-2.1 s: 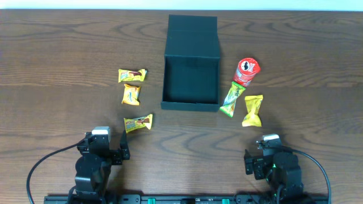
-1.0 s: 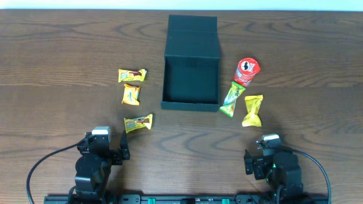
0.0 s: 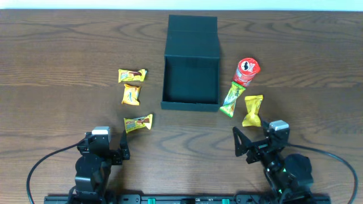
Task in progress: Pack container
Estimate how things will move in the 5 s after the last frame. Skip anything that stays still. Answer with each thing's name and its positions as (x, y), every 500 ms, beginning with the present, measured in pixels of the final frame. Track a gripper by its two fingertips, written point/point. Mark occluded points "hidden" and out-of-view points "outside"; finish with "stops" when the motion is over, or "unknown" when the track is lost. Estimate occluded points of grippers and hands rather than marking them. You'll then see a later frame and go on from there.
red snack can: (247, 71) (247, 71) (247, 71) (247, 71) (247, 71) (247, 71) (246, 72) (246, 72) (235, 46) (211, 28) (191, 48)
robot's right gripper: (235, 129)/(261, 123) (247, 113)/(260, 113) (267, 75)/(284, 84) (248, 50)/(272, 58) (239, 60)/(264, 70) (232, 67)/(256, 75) (232, 71)/(256, 78) (236, 71)/(254, 76) (230, 43)/(246, 49) (209, 19)/(217, 25) (185, 38)/(191, 48)

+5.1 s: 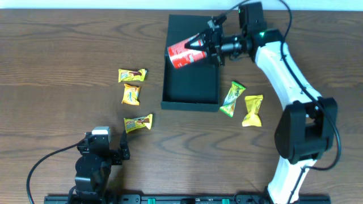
red snack can: (187, 52) (187, 72) (186, 74) (185, 76) (185, 76) (185, 76) (185, 76) (185, 76) (187, 80) (191, 91) (193, 95)
robot's right gripper: (185, 47)/(190, 58) (186, 66)/(191, 79) (184, 64)/(190, 82) (183, 59)/(186, 75) (179, 23)/(178, 25) (190, 36)/(194, 37) (184, 38)/(184, 38) (187, 53)/(187, 53) (191, 63)/(191, 63) (194, 79)/(194, 79) (198, 85)/(198, 85)

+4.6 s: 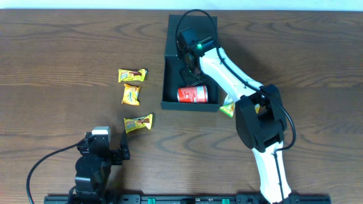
red snack can: (192, 94) (193, 95) (193, 95) (193, 94) (193, 94) (183, 95) (178, 95) stops
robot's left gripper: (96, 131)/(125, 132) (96, 131)/(125, 132) (96, 131)/(125, 132) (96, 131)/(125, 132) (96, 131)/(125, 132) (96, 131)/(125, 132) (96, 131)/(125, 132) (96, 131)/(125, 132) (96, 131)/(125, 132) (110, 130)/(136, 133) (118, 119)/(140, 122)
robot's right gripper: (194, 81)/(194, 81) (199, 86)/(199, 86) (202, 87)/(202, 87) (214, 81)/(214, 81) (212, 87)/(212, 87) (203, 93)/(203, 93) (196, 94)/(196, 94) (204, 62)/(204, 62) (259, 36)/(259, 36) (269, 34)/(291, 36) (279, 31)/(301, 34)

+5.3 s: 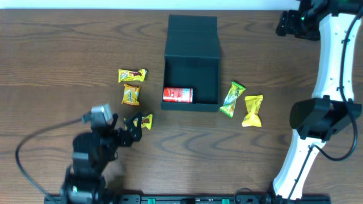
small orange snack packet: (131, 95) (131, 95) hidden hidden hidden (134, 89) (154, 64) (198, 70) (201, 78) (205, 85) (208, 93)
robot's left gripper: (118, 115)/(140, 113) (119, 85)/(144, 88) (119, 93)/(143, 98) (122, 96)/(139, 100) (124, 95)/(137, 96) (125, 91)/(136, 92) (148, 63)/(159, 65) (194, 70)/(205, 72) (198, 83)/(209, 84) (200, 87)/(210, 90) (203, 87)/(211, 95)
robot's right gripper: (277, 31)/(298, 34) (272, 34)/(293, 37) (272, 35)/(293, 38) (272, 35)/(293, 38) (272, 35)/(293, 37) (272, 35)/(293, 37) (275, 35)/(295, 37) (299, 37)/(319, 43) (305, 37)/(325, 44) stops

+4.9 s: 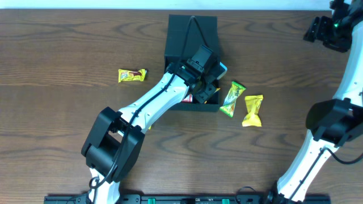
plain yellow snack packet: (252, 111) (252, 111) (252, 111) (252, 111) (252, 111) (252, 111) (252, 111) (252, 111) (252, 111) (239, 81) (215, 50)
robot's left gripper: (203, 87)/(210, 94) (205, 88)/(208, 98) (204, 90)/(205, 101) (204, 85)/(206, 103) (186, 44)/(200, 60) (124, 38)/(143, 43) (123, 34)/(143, 39) (123, 34)/(144, 39) (123, 34)/(144, 39) (119, 33)/(141, 39) (116, 33)/(139, 39)
robot's right gripper: (305, 37)/(325, 44) (305, 37)/(325, 44) (305, 37)/(325, 44) (305, 37)/(325, 45) (285, 42)/(304, 47) (262, 65)/(280, 67) (264, 89)/(278, 91) (249, 114)/(258, 114) (253, 114)/(253, 114) (253, 76)/(253, 76) (208, 57)/(208, 57)

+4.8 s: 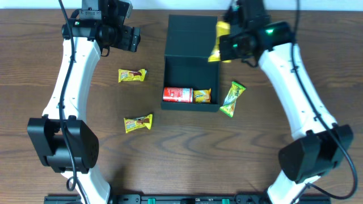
plain yellow snack packet: (221, 42) (206, 62) (208, 71) (210, 73) (210, 75) (210, 77) (207, 79) stops
robot's right gripper: (224, 49)/(224, 49) (205, 70)/(205, 70) (210, 77)/(210, 77) (213, 77)/(213, 77) (214, 79)/(214, 79) (213, 82)/(213, 82) (208, 83)/(217, 81) (228, 74)/(242, 73) (235, 97)/(248, 99) (228, 103)/(237, 104) (234, 100)/(234, 101)

